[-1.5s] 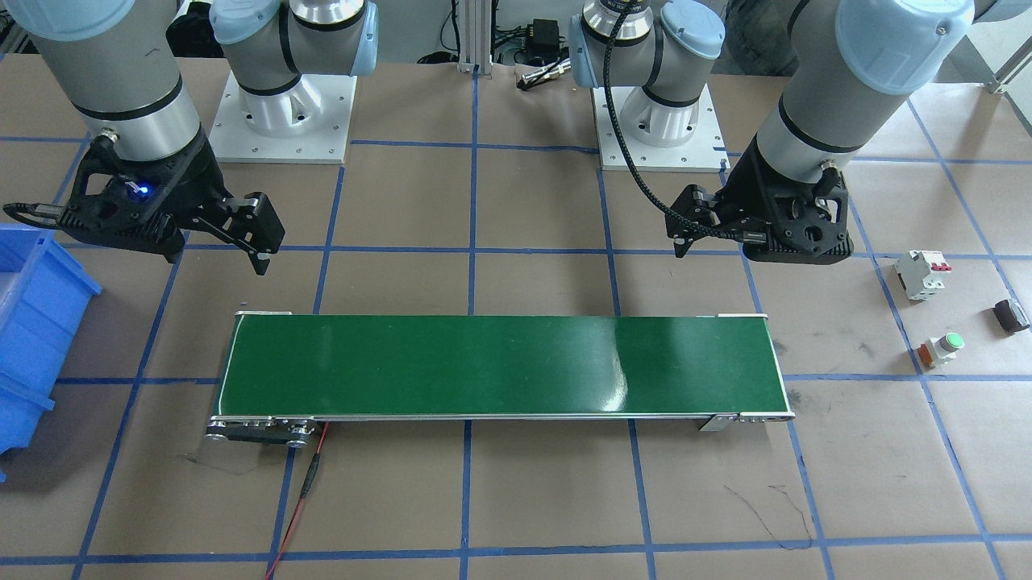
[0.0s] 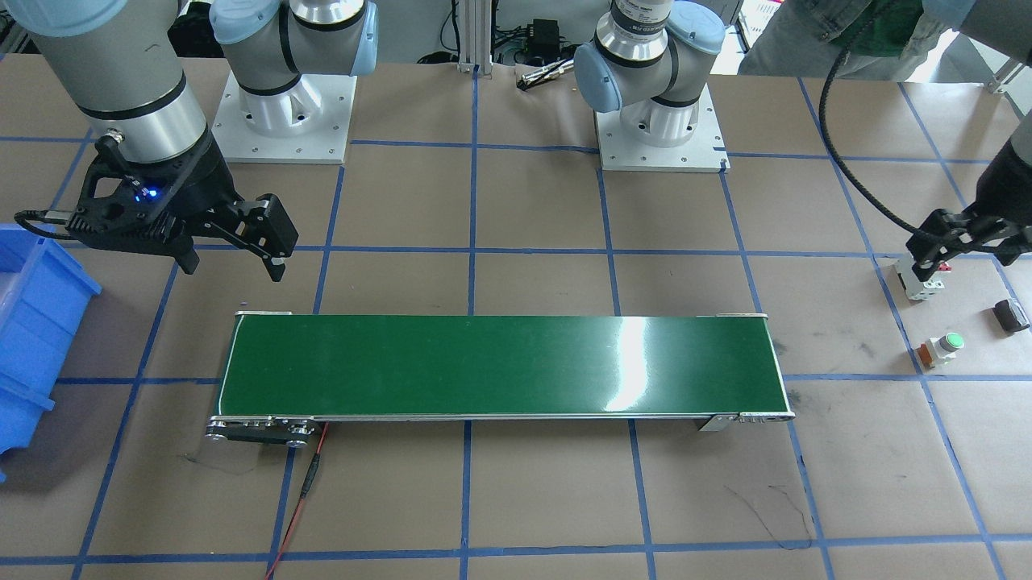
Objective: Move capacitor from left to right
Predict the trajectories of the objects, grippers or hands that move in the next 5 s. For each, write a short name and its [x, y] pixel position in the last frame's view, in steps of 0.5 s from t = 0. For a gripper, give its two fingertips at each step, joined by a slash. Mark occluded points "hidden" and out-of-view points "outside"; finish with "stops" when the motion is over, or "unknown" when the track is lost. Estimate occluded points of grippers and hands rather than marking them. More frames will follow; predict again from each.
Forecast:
robot's left gripper: [997, 260]/[922, 275] outside/[978, 255] outside/[1007, 246] outside/[1022, 251] outside/[1030, 282] outside/[1010, 303] outside/[991, 317] outside/[989, 313] outside/[984, 310] [1024, 312]/[984, 313] [1018, 314]/[989, 314]

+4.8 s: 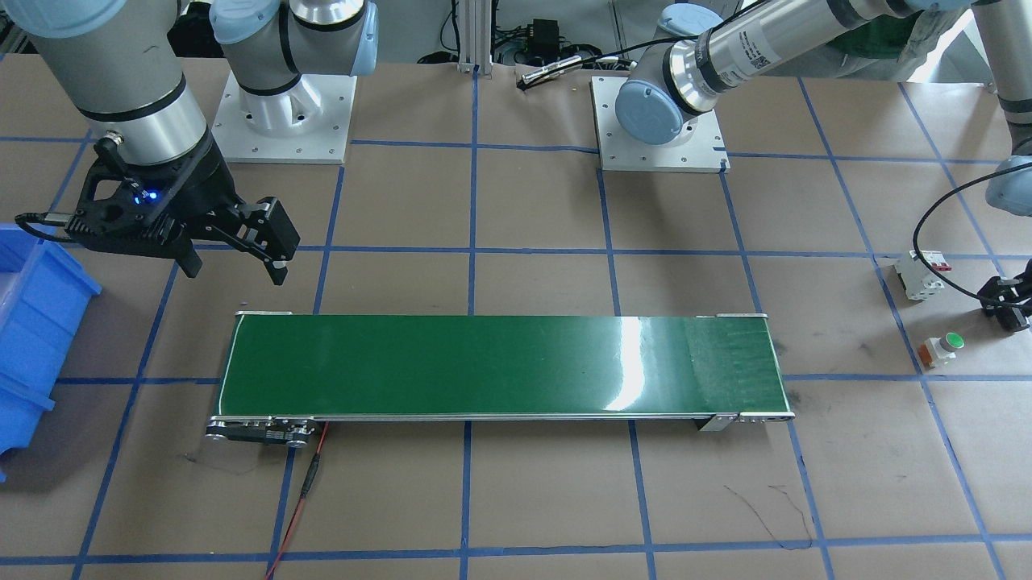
robot's left gripper: [1021, 313]/[986, 313] [1015, 314]/[993, 314] outside/[1012, 299] outside outside [1007, 316]/[981, 322] [884, 336]/[860, 342] [797, 319]/[773, 322] [759, 332]/[736, 335] [751, 355]/[728, 358] [748, 365]/[721, 369]

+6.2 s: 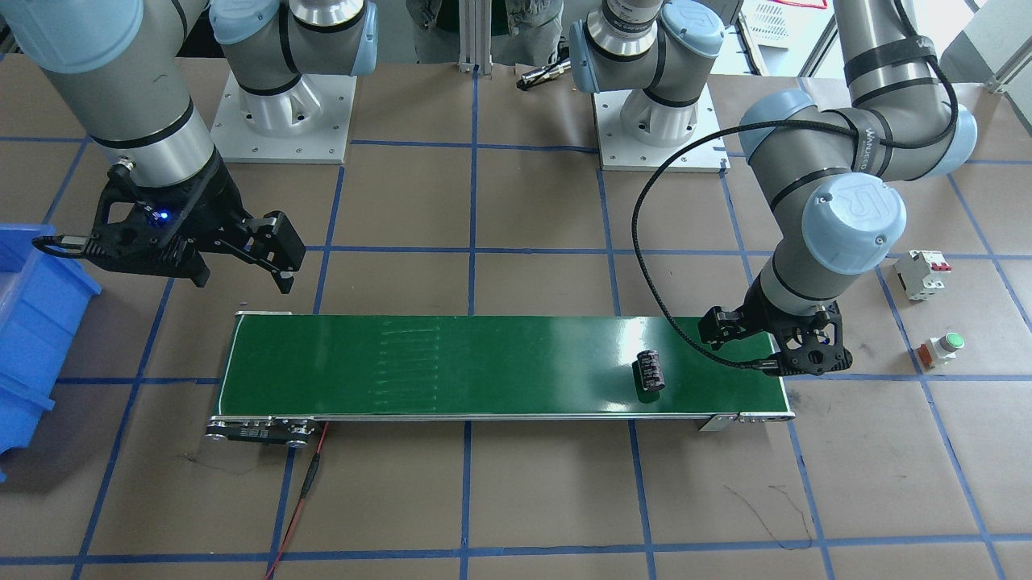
black cylindrical capacitor: [648, 372] [620, 372] [592, 372] [561, 372] [532, 372] [504, 372] [475, 372] [445, 372] [414, 372] hidden hidden
robot's left gripper: [779, 337]/[716, 344] [840, 326]/[771, 337] [939, 318]/[863, 335] [964, 287]/[890, 303] [909, 251]/[833, 261] [870, 251]/[790, 259] [843, 247]/[763, 256] [828, 249]/[749, 256] [775, 262]/[702, 261] stops
robot's right gripper: [286, 287]/[209, 280] [318, 292]/[246, 292] [344, 306]/[274, 309] [374, 319]/[306, 325] [379, 337]/[318, 343] [387, 348]/[326, 355] [396, 349]/[336, 357] [408, 352]/[348, 360] [417, 355]/[359, 362] [418, 372]/[362, 379] [401, 377]/[379, 379]

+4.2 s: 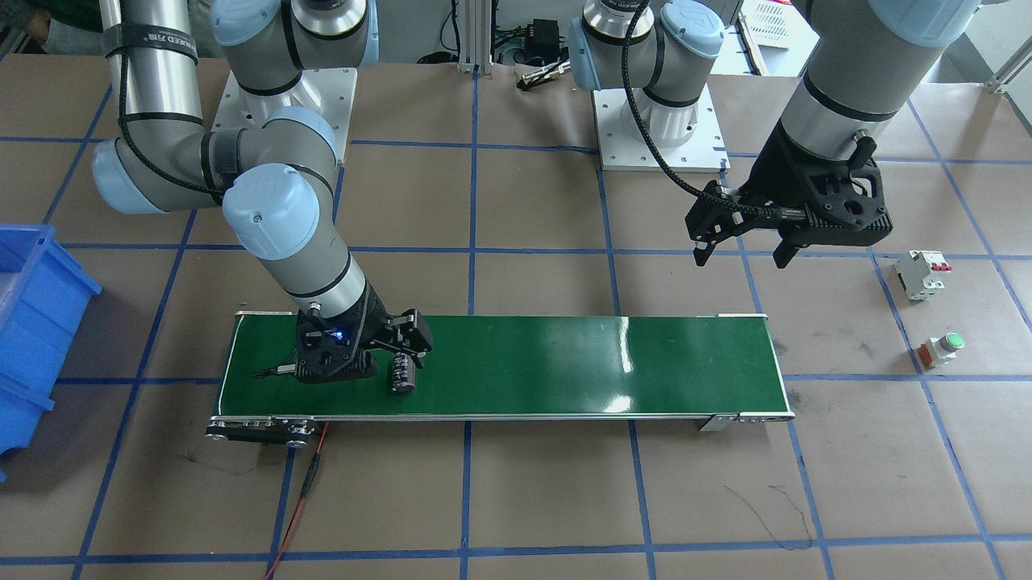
robot's right gripper: [418, 362]/[361, 369] [413, 376]/[371, 381] [390, 367]/[368, 369] [229, 321]/[200, 321] outside outside outside outside outside outside [53, 247]/outside

